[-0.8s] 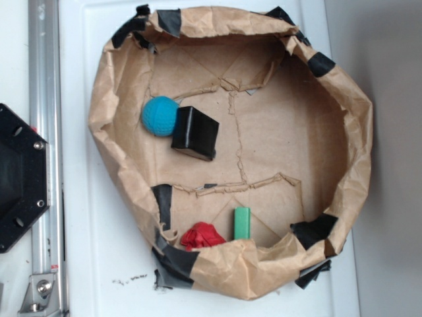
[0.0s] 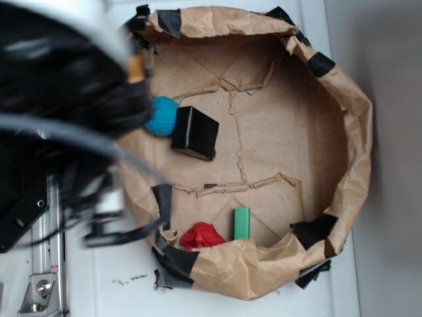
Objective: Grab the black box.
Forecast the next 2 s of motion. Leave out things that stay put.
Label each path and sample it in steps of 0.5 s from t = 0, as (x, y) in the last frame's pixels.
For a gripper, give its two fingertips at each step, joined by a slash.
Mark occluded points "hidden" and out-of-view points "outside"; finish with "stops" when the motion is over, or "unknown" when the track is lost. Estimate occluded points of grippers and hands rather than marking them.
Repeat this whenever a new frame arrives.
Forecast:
black robot gripper: (76, 122)/(135, 122) (178, 117)/(240, 119) (191, 122)/(252, 130) (185, 122)/(244, 132) (185, 109)/(247, 116)

